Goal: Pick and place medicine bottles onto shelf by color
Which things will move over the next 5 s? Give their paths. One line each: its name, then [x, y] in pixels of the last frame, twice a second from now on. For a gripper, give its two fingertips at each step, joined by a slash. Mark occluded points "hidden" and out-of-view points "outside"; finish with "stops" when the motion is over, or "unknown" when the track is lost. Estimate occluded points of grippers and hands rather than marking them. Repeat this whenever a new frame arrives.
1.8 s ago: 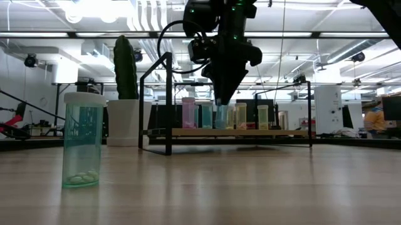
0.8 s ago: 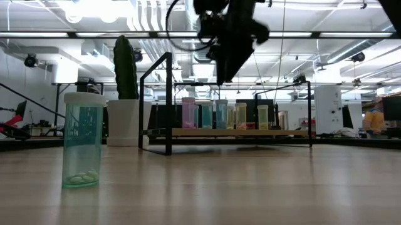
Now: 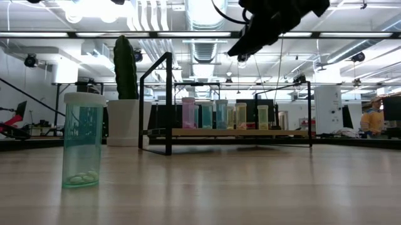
blue medicine bottle: [221, 114] [221, 114] [221, 114] [221, 114] [221, 114] [237, 71] [281, 86] [286, 104] [282, 112] [280, 115] [280, 117]
robot's right gripper: [230, 53]/[230, 54] [228, 61]/[227, 62] [222, 90]/[223, 94] [222, 103]/[223, 105] [222, 103]/[222, 103] [238, 61]/[240, 64] [279, 77]/[284, 78] [283, 95]/[289, 96] [278, 103]/[284, 102] [278, 109]/[283, 109] [275, 109]/[285, 107]

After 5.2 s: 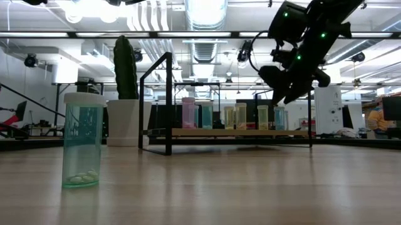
green medicine bottle: [83, 140] [83, 140] [83, 140] [83, 140] [83, 140] [83, 140] [83, 140] [82, 140] [95, 88] [167, 35] [225, 51]
robot's left gripper: outside outside outside outside [100, 49]/[87, 25] [104, 75]/[84, 57] [100, 96]/[79, 81] [99, 101]/[86, 90] [94, 76]/[85, 65] outside [233, 35]/[235, 30]
robot's right gripper: [274, 104]/[284, 103] [271, 69]/[277, 71] [274, 22]/[274, 26] outside outside outside outside outside outside outside/[289, 4] [308, 3]/[302, 7]

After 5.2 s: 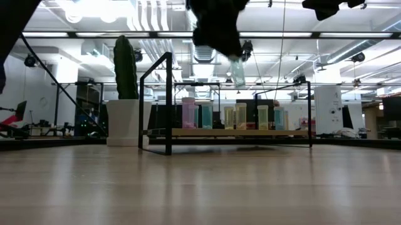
green medicine bottle: [237, 70] [227, 99] [222, 108] [220, 112] stops
robot's left gripper: [235, 57]/[238, 53] [227, 85]/[229, 84] [219, 98]/[222, 98] [222, 97]/[225, 96] [223, 97]/[227, 96] [222, 97]/[226, 96] [220, 98]/[225, 97] [220, 98]/[224, 97] [218, 98]/[225, 97] [220, 77]/[225, 74] [228, 86]/[229, 85]

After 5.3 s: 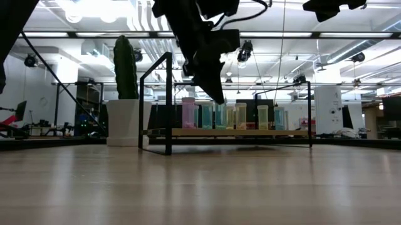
robot's left gripper: [220, 99]/[220, 99] [221, 99]/[221, 99] [225, 95]/[225, 95] outside outside [33, 65]/outside [1, 95]/outside [9, 97]/outside [0, 109]/outside outside outside
robot's right gripper: [310, 3]/[304, 7] [310, 3]/[304, 8] [310, 3]/[304, 8] [307, 0]/[301, 6] [290, 6]/[285, 10] [290, 2]/[285, 6] stops

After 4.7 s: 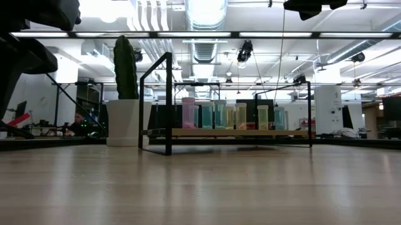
small yellow medicine bottle: hidden hidden hidden [210, 44] [211, 79] [212, 102] [212, 110] [211, 117] [213, 118] stops
robot's left gripper: outside outside outside [208, 18]/[208, 14] [211, 76]/[212, 75] [208, 96]/[208, 96] [211, 100]/[212, 100] [208, 109]/[208, 109] [211, 109]/[212, 109] stops

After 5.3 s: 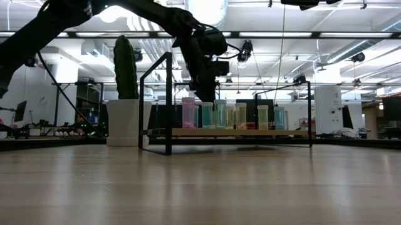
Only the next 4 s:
robot's left gripper: [212, 108]/[213, 108] [212, 108]/[214, 108] [212, 108]/[214, 108] [210, 83]/[214, 82] [214, 13]/[214, 4] outside outside stops
robot's right gripper: outside/[281, 2] outside/[281, 2] outside/[281, 2] outside/[281, 2] [274, 30]/[273, 32] [235, 45]/[235, 45] [234, 88]/[234, 88] [239, 111]/[239, 111] [235, 111]/[235, 111]

